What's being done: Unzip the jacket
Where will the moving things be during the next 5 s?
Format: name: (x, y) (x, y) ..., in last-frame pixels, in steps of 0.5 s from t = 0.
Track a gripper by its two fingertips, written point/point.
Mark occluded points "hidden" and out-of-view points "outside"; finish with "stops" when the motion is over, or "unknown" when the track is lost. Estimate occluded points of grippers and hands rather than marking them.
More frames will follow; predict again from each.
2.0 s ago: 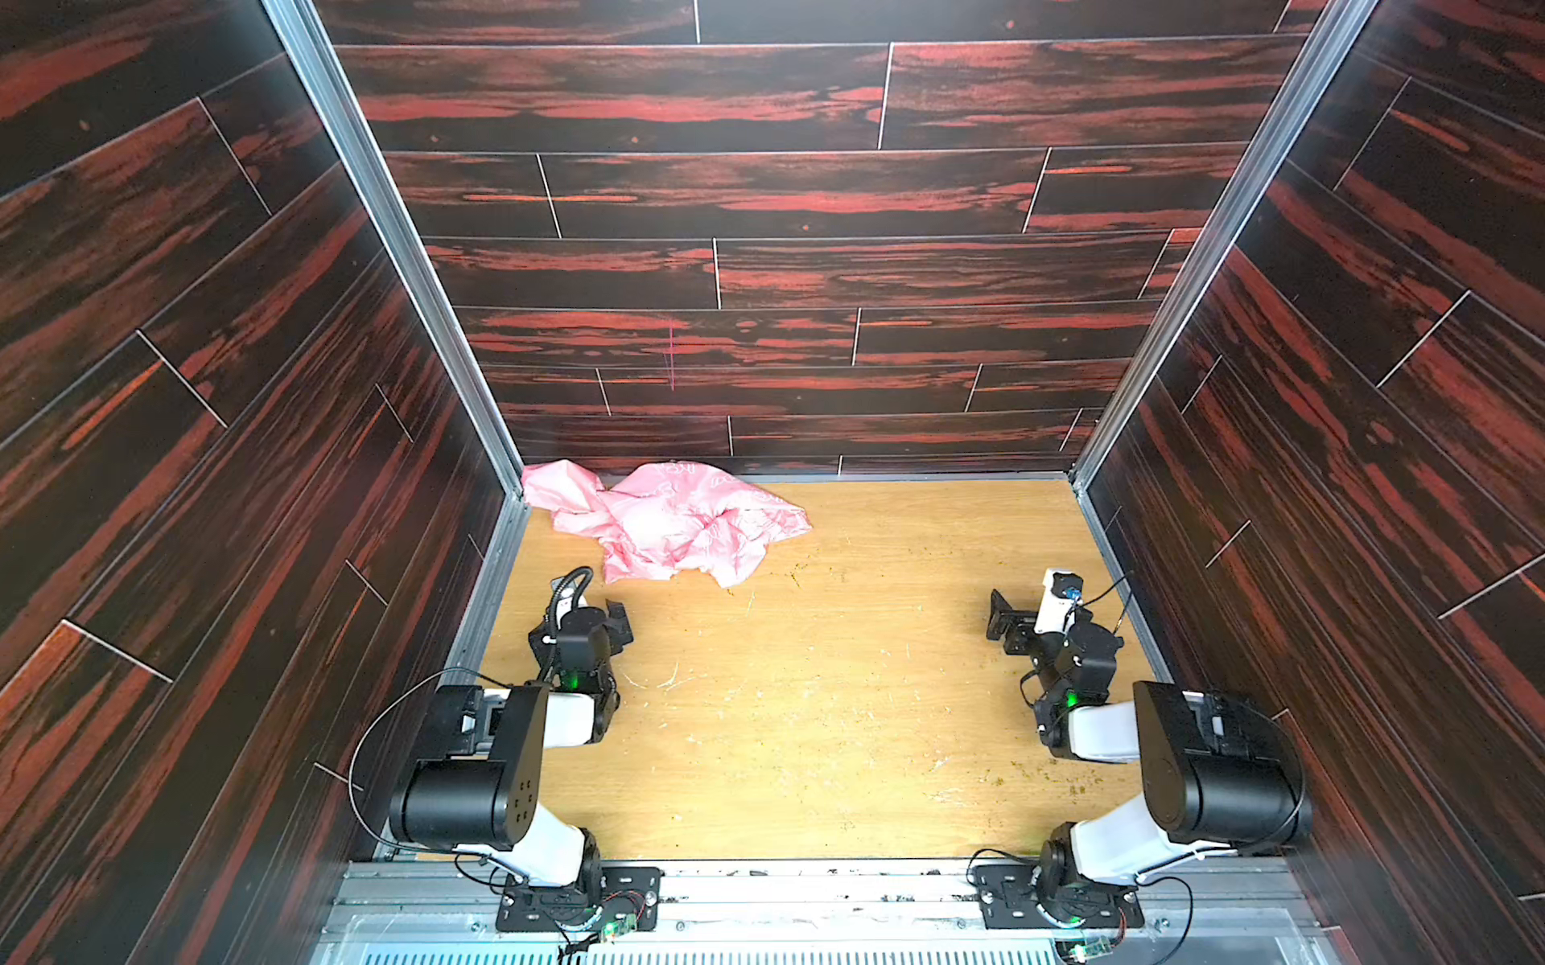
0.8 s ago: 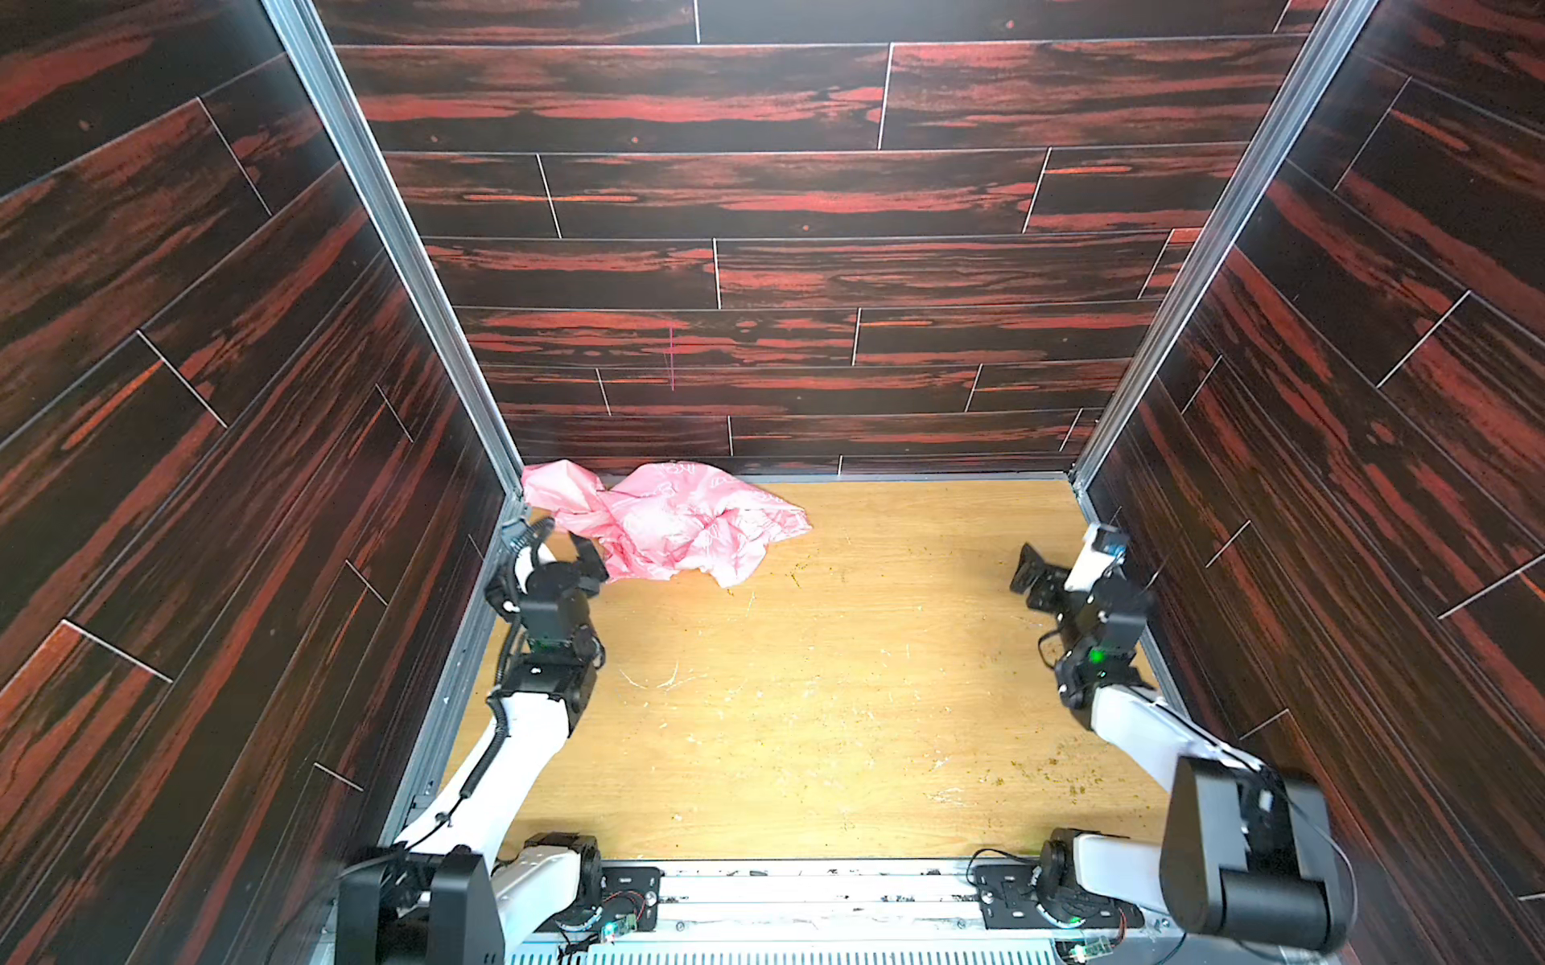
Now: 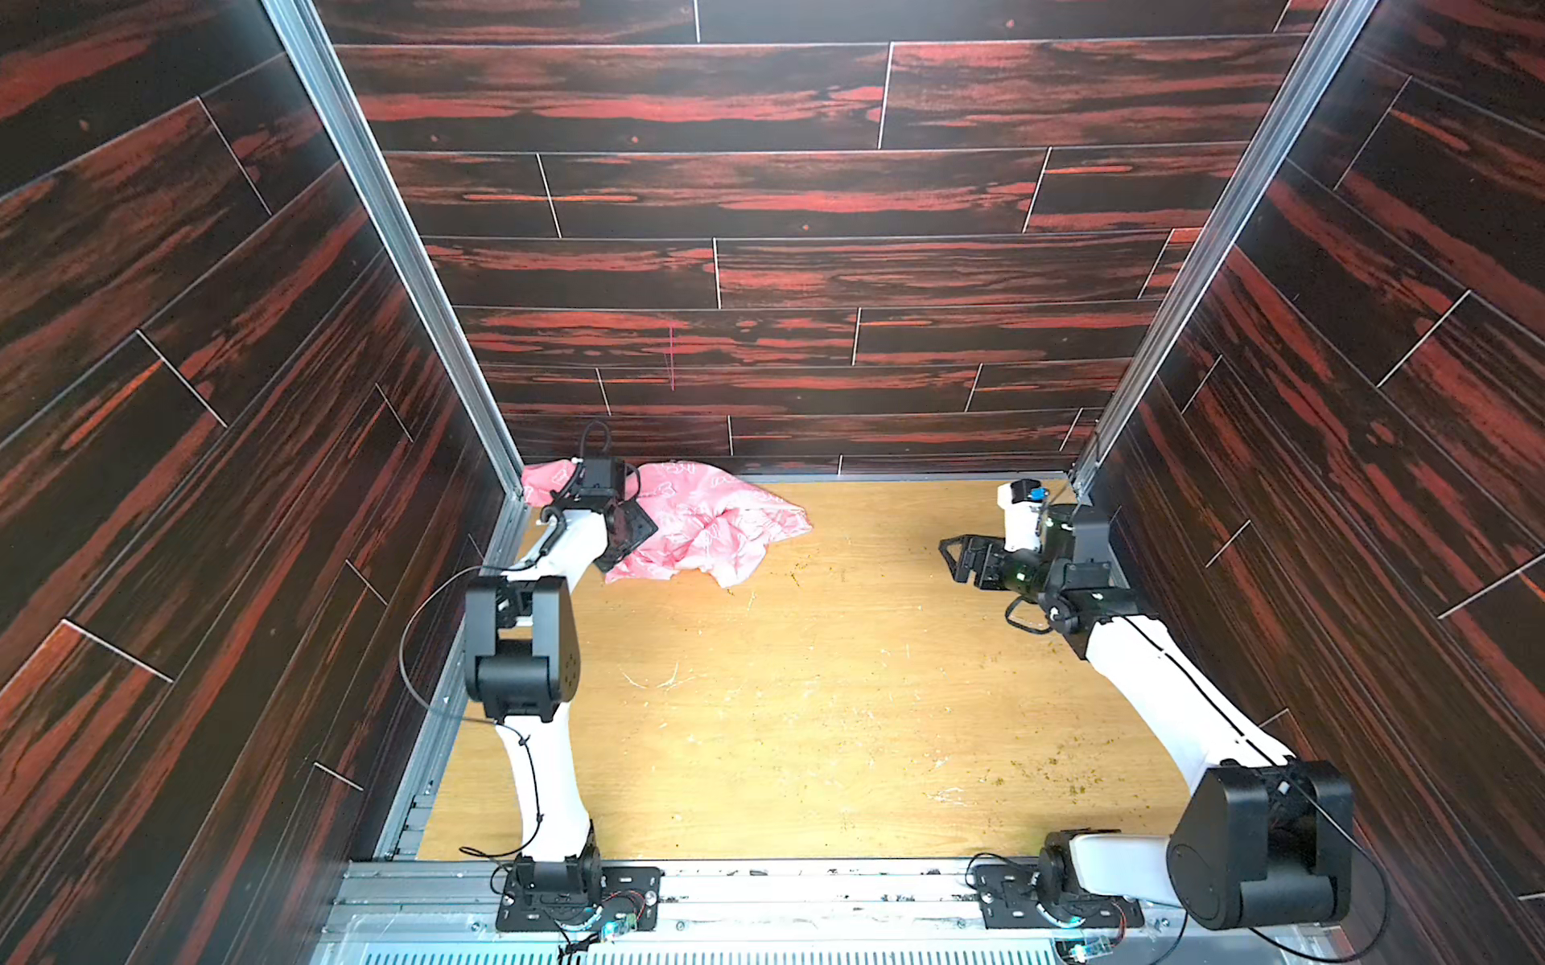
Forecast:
pink hooded jacket: (673, 519) (676, 524) (682, 585) (685, 678) (683, 674) (683, 676) (692, 673) (784, 648) (876, 615) (903, 603) (871, 602)
left gripper: (618, 560)/(654, 531) (633, 551)/(655, 533) (651, 545)/(658, 540) (660, 571)/(665, 566) (666, 579)/(671, 572) (666, 581)/(669, 575) (662, 562)/(676, 562) (666, 601)/(686, 605) (712, 639)/(733, 647) (781, 608)/(798, 612) (736, 538)/(746, 537)
right gripper: (951, 577)/(942, 543) (913, 606)/(896, 569) (858, 648)/(831, 608) (787, 681)/(746, 643) (773, 665)/(721, 640) (744, 643)/(702, 628) (764, 601)/(743, 590) (829, 551)/(822, 540) (877, 518)/(870, 508) (909, 517)/(901, 507) (952, 548)/(945, 538)

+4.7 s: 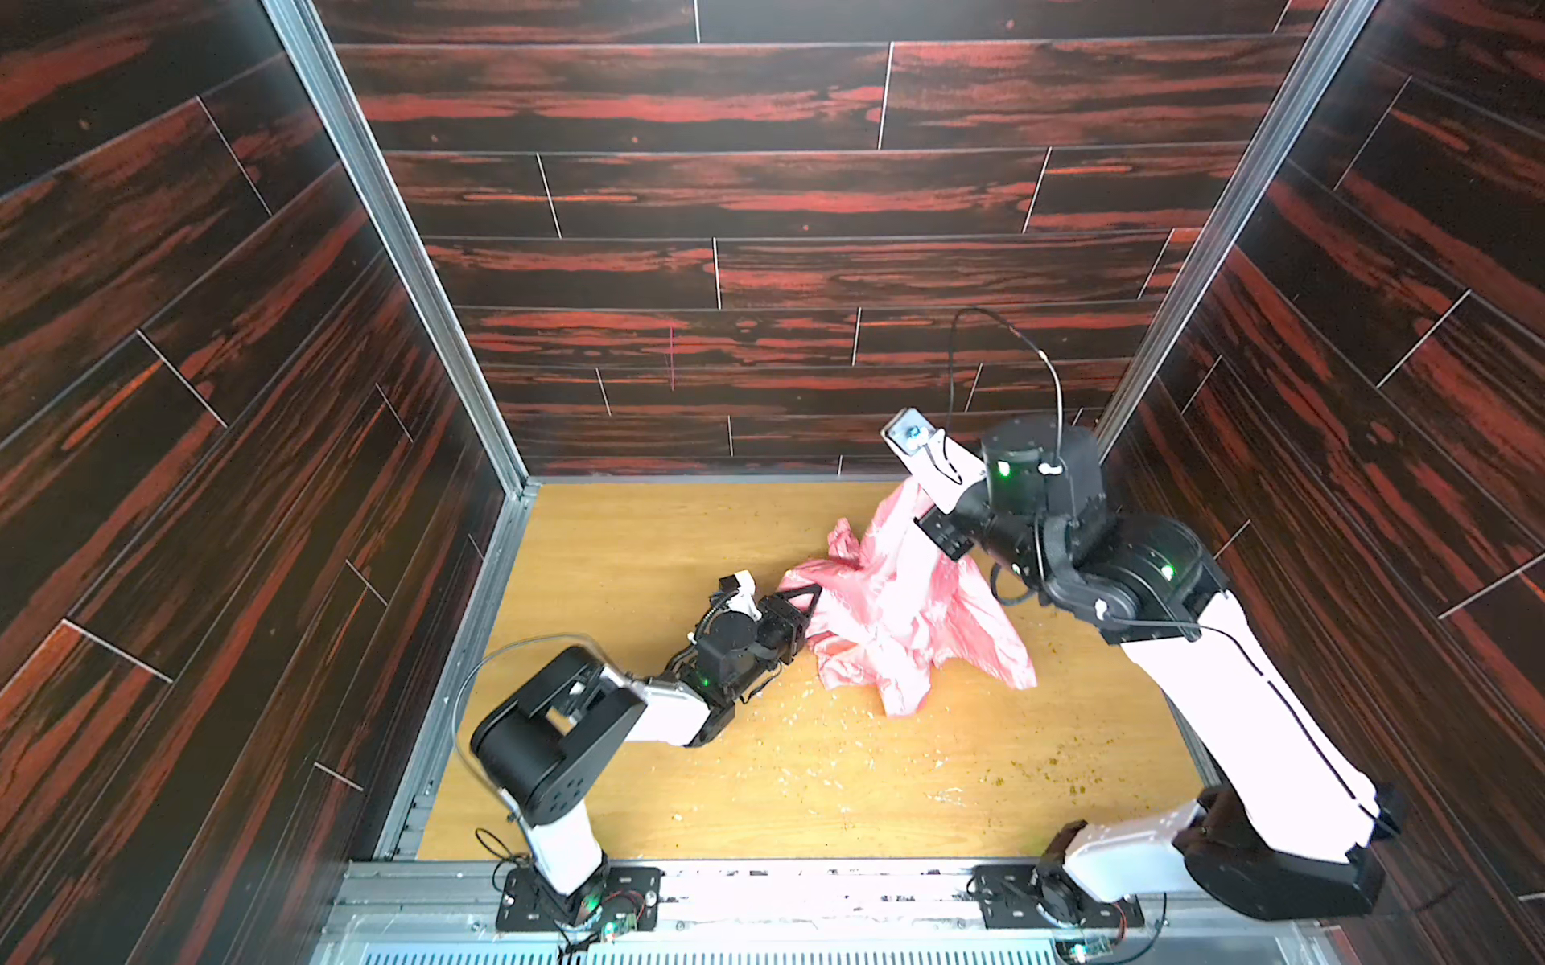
pink hooded jacket: (912, 603) (835, 601) (780, 618) (818, 642) (833, 651) (833, 651) (833, 651) (843, 651) stops
left gripper: (809, 589)/(821, 586) (673, 495)/(681, 495) (589, 466)/(596, 466) (748, 473)/(756, 473) (741, 502)/(756, 502) (680, 585)/(711, 583) (735, 652)/(742, 614) (742, 679)/(748, 634) (738, 694)/(748, 650) (739, 741)/(763, 692) (753, 726)/(780, 688)
right gripper: (922, 526)/(915, 516) (978, 567)/(970, 557) (1009, 572)/(1004, 565) (963, 536)/(958, 528) (987, 552)/(985, 536) (981, 581)/(989, 553) (976, 654)/(974, 641) (1054, 672)/(1051, 662) (1069, 622)/(1059, 604) (1060, 601)/(1043, 581) (1048, 625)/(1028, 606)

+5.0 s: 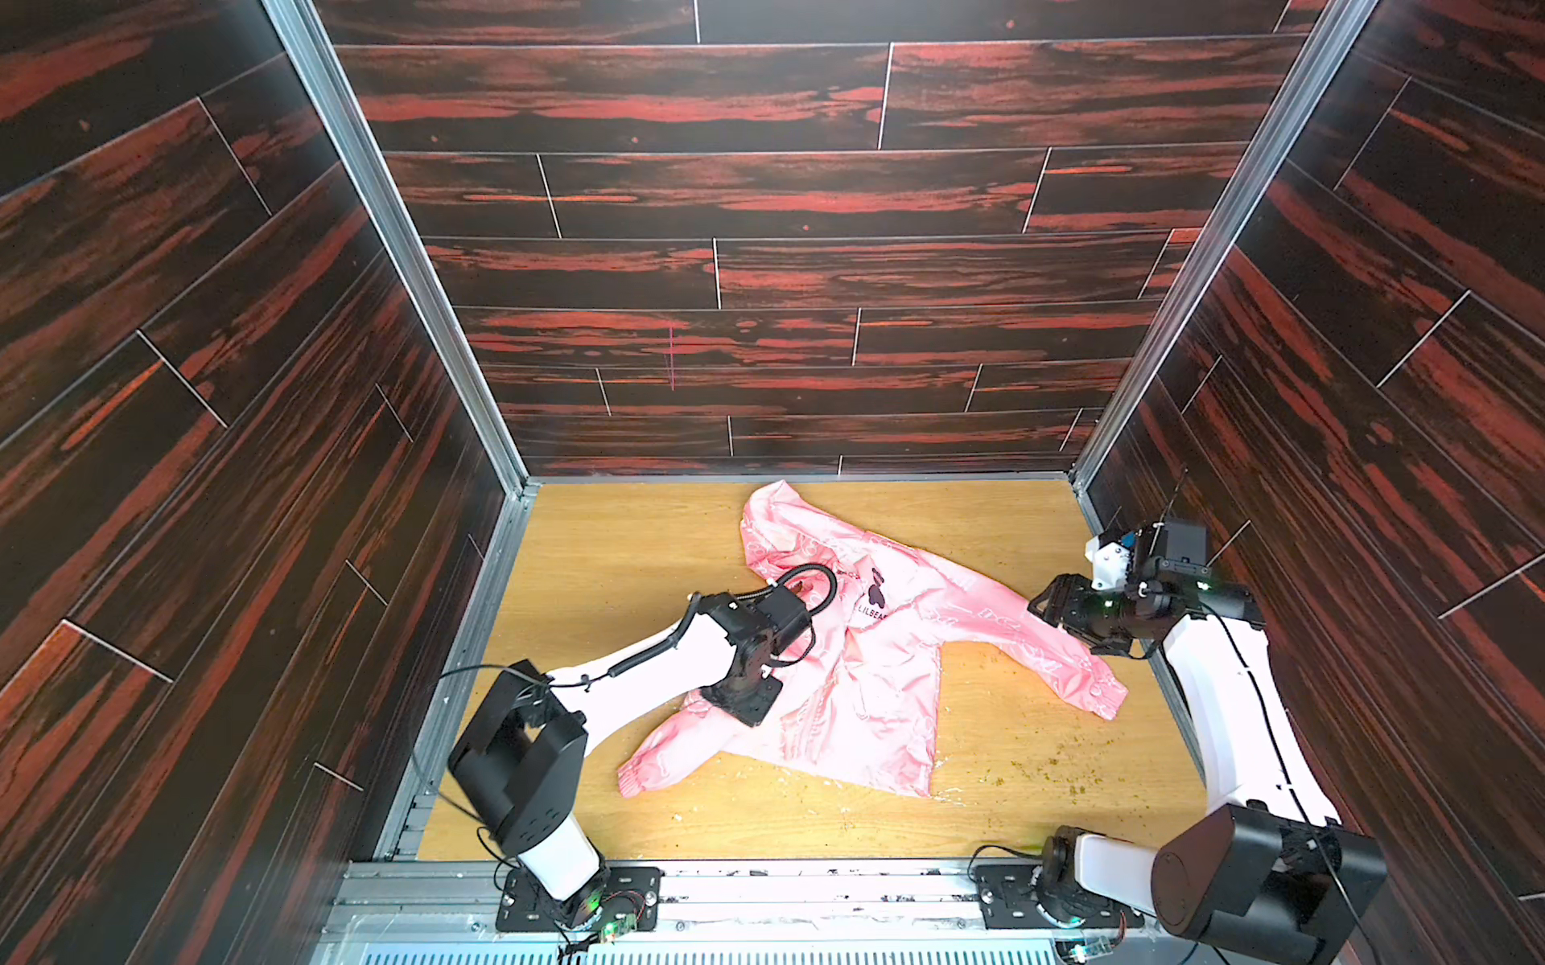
pink hooded jacket: (852, 654) (852, 654) (852, 654) (849, 655) (828, 653) (807, 649) (804, 649) (805, 652) (813, 667) (823, 675) (823, 675)
left gripper: (753, 726)/(780, 688) (758, 717)/(785, 680) (758, 713)/(780, 698) (747, 689)/(762, 689) (703, 612)/(714, 612) (651, 565)/(665, 567) (636, 629)/(660, 630) (660, 730)/(689, 723) (684, 759)/(692, 747) (726, 692)/(727, 648) (767, 612)/(785, 590)
right gripper: (1048, 625)/(1028, 606) (1045, 630)/(1026, 610) (1042, 636)/(1023, 617) (1019, 644)/(999, 626) (962, 677)/(940, 664) (925, 722)/(903, 711) (925, 745)/(904, 731) (927, 747)/(907, 731) (922, 705)/(901, 688) (852, 600)/(833, 581) (861, 584)/(844, 568)

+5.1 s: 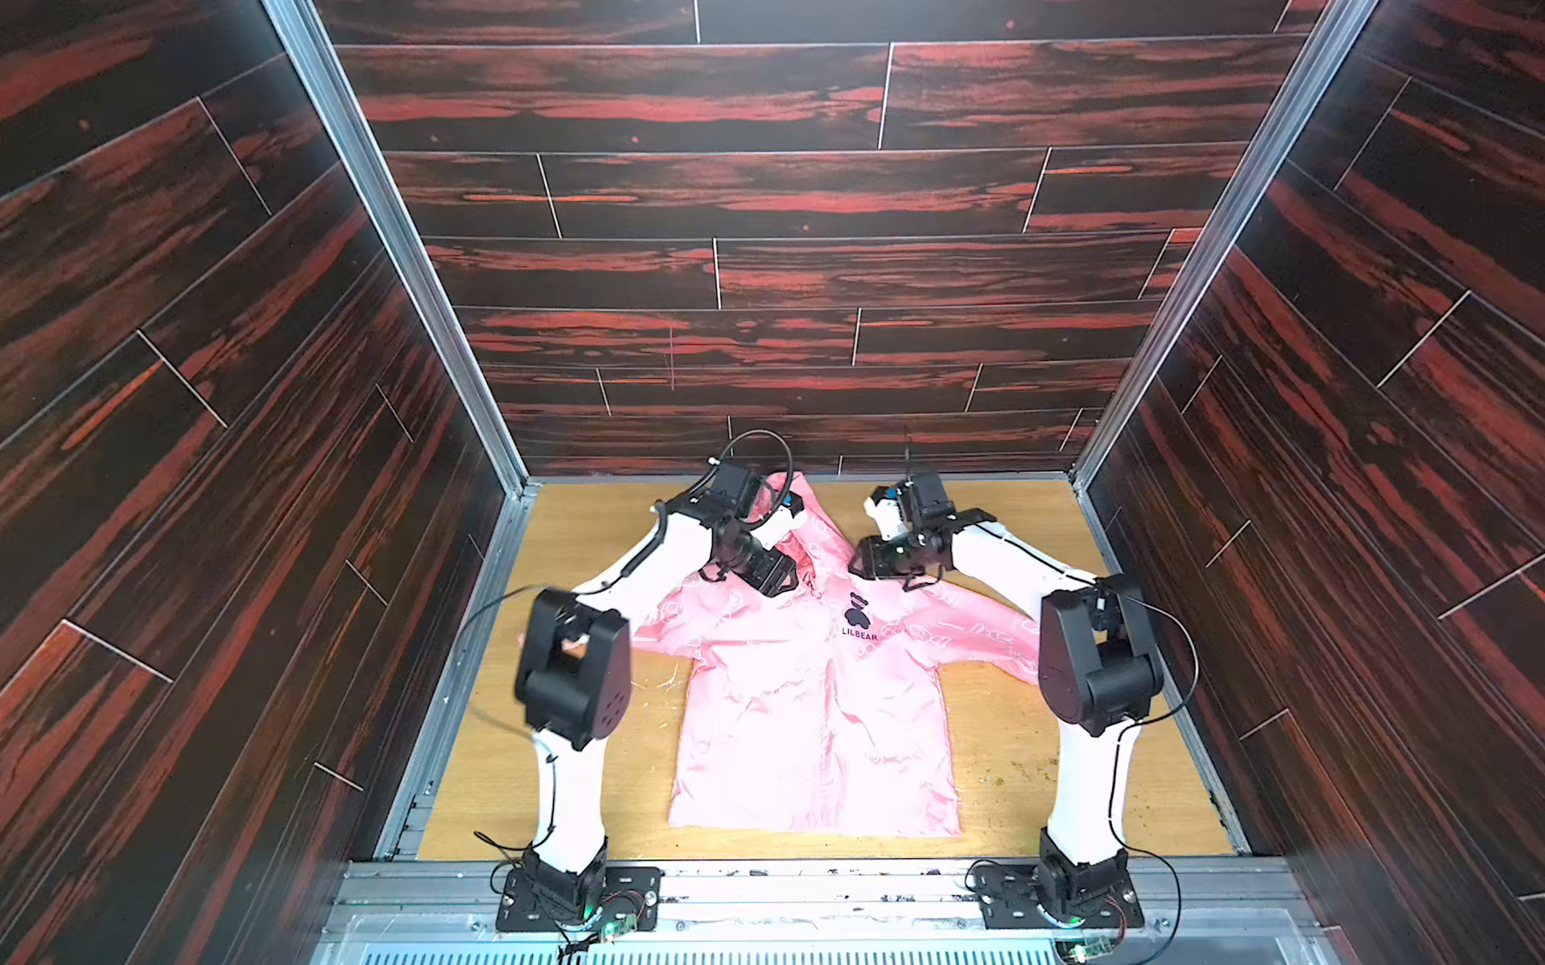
pink hooded jacket: (823, 675) (823, 671) (823, 665) (823, 663) (822, 667) (821, 671) (811, 721) stops
left gripper: (775, 596)/(797, 579) (794, 596)/(804, 589) (800, 585)/(810, 580) (801, 581)/(810, 576) (793, 586)/(803, 581) (785, 591)/(795, 587) (768, 643)/(780, 635) (737, 596)/(744, 569) (724, 583)/(729, 551) (723, 592)/(729, 566) (723, 599)/(730, 581)
right gripper: (864, 581)/(847, 567) (864, 593)/(847, 577) (864, 593)/(847, 577) (864, 595)/(847, 578) (862, 600)/(845, 583) (860, 604)/(843, 587) (846, 569)/(830, 552) (797, 562)/(780, 547) (771, 563)/(755, 549) (762, 568)/(746, 556) (757, 573)/(744, 562)

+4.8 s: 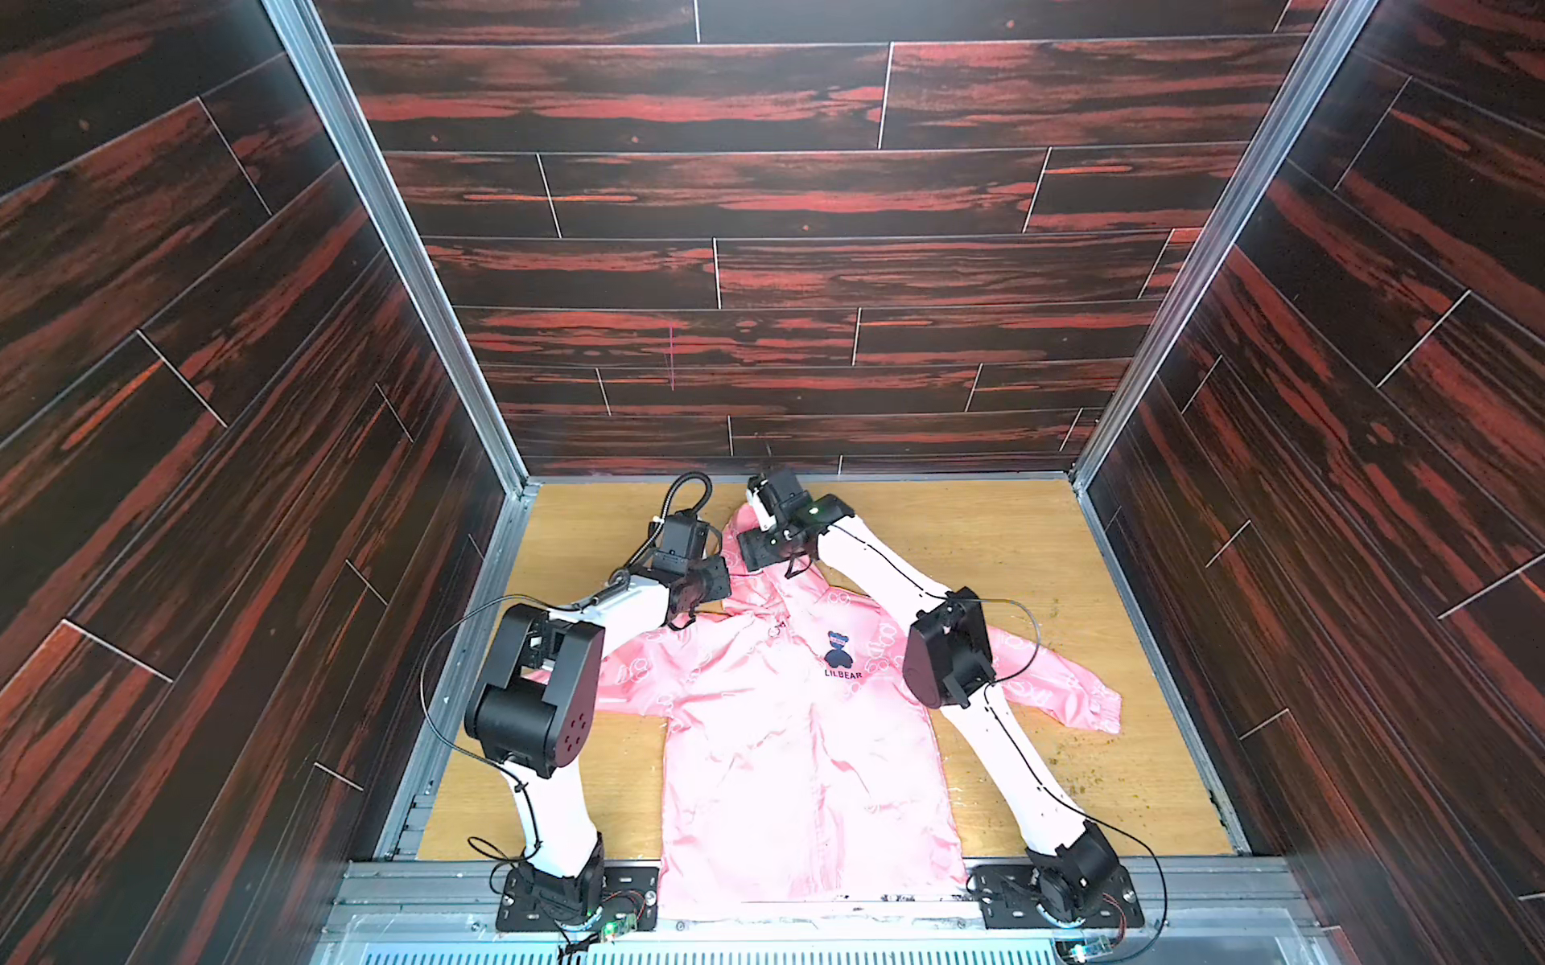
pink hooded jacket: (811, 721) (811, 721) (811, 714) (798, 697) stops
left gripper: (722, 598)/(729, 574) (724, 600)/(731, 590) (720, 597)/(728, 592) (705, 580)/(714, 572) (684, 558)/(694, 540) (699, 519)/(711, 498) (716, 547)/(728, 525) (725, 547)/(745, 527) (740, 596)/(758, 586) (748, 615)/(763, 610) (748, 614)/(761, 609)
right gripper: (756, 572)/(741, 560) (760, 576)/(749, 566) (836, 557)/(828, 548) (861, 573)/(851, 561) (842, 546)/(827, 529) (797, 509)/(778, 491) (811, 547)/(794, 534) (848, 561)/(830, 541) (863, 610)/(844, 591) stops

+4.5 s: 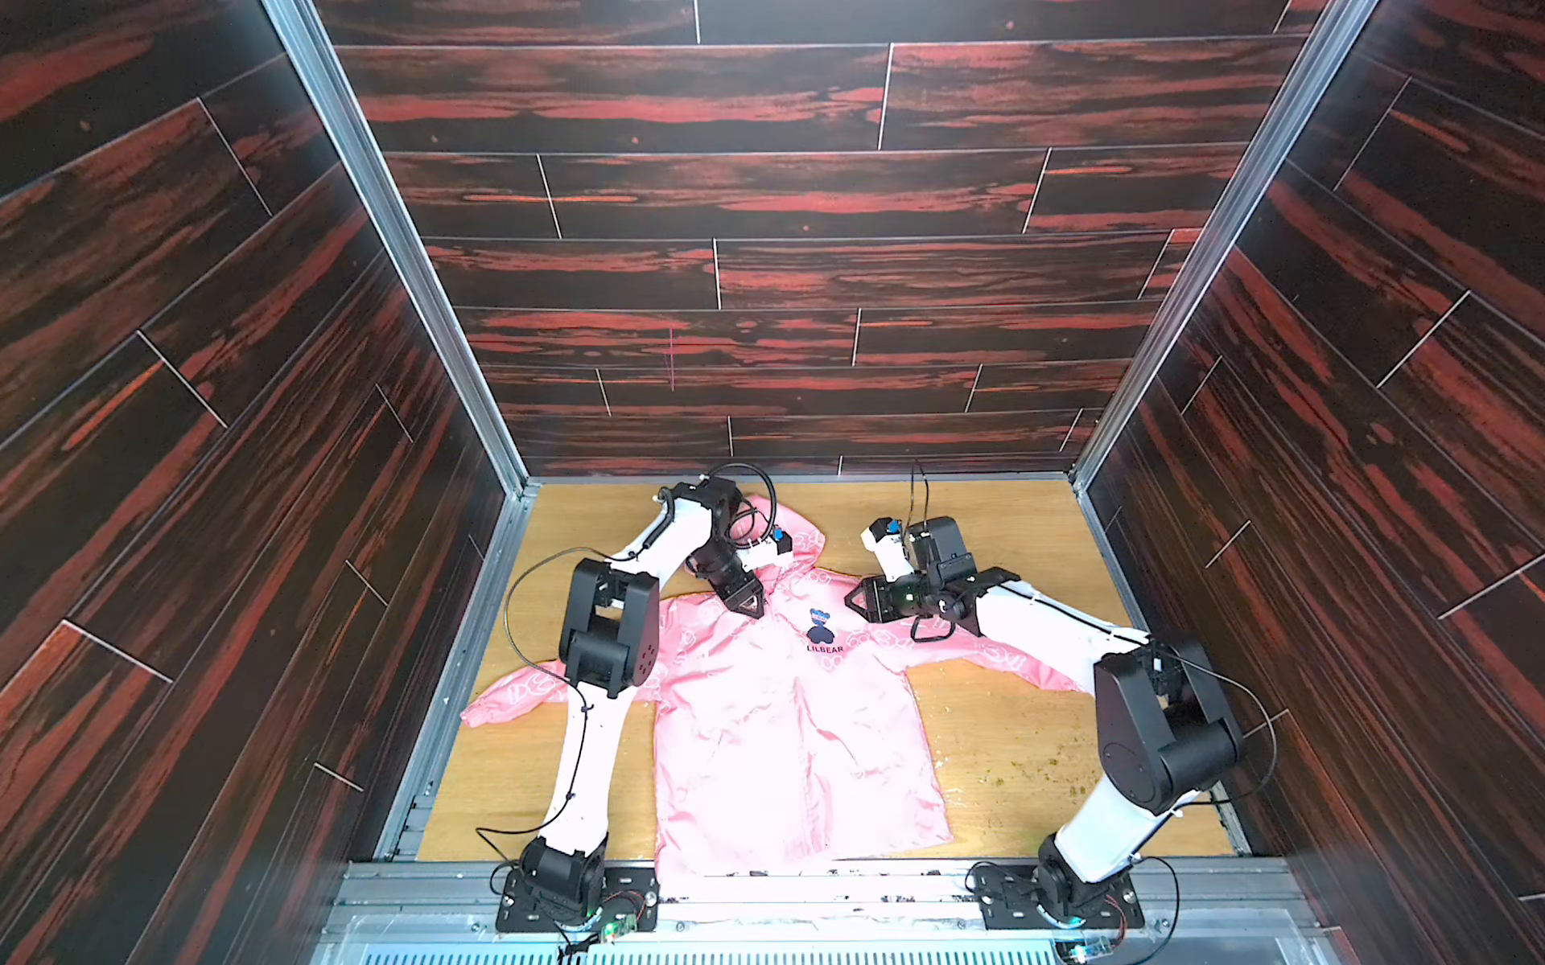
right gripper: (862, 620)/(845, 601) (861, 622)/(843, 602) (860, 623)/(842, 604) (859, 625)/(840, 606) (850, 623)/(831, 605) (815, 613)/(798, 596) (784, 605)/(769, 592) (776, 606)/(762, 596) (770, 608)/(756, 598) stops

